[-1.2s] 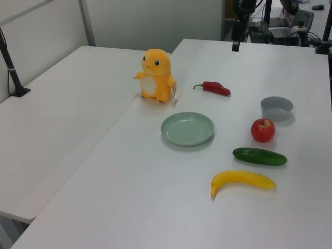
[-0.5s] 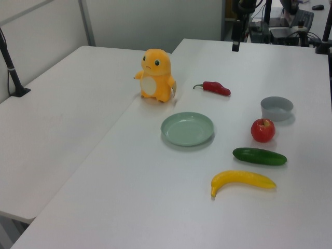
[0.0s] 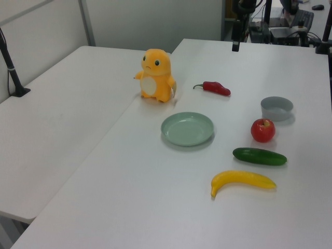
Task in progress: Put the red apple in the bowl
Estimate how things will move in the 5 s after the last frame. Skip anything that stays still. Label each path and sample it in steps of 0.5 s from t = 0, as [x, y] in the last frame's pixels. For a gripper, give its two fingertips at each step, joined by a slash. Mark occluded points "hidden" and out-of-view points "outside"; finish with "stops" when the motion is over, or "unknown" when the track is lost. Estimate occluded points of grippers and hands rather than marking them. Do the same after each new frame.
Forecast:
gripper: [241, 42]/[236, 51] [241, 42]/[236, 51] [241, 42]/[236, 51] [241, 42]/[236, 51] [241, 42]/[236, 51] [241, 42]/[236, 51] [241, 43]/[236, 52] [242, 43]/[236, 52] [259, 57]/[261, 65] [269, 89]/[275, 98] [272, 104]/[278, 116]

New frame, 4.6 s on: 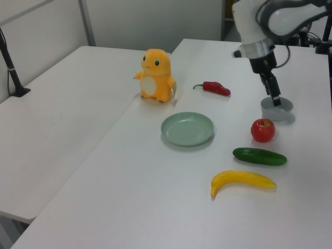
red apple: [263, 130] [263, 130] [263, 131] [264, 133] [264, 128] [264, 101] [268, 77] [272, 79] [274, 96] [276, 104] [277, 105]
gripper: [271, 94]/[277, 104] [268, 108]/[274, 120] [262, 121]/[269, 135] [262, 124]/[267, 135] [263, 122]/[267, 132] [262, 96]/[265, 105] [266, 68]/[268, 76] [276, 69]/[278, 76] [274, 90]/[276, 99] [276, 97]/[278, 105] [276, 94]/[279, 105]

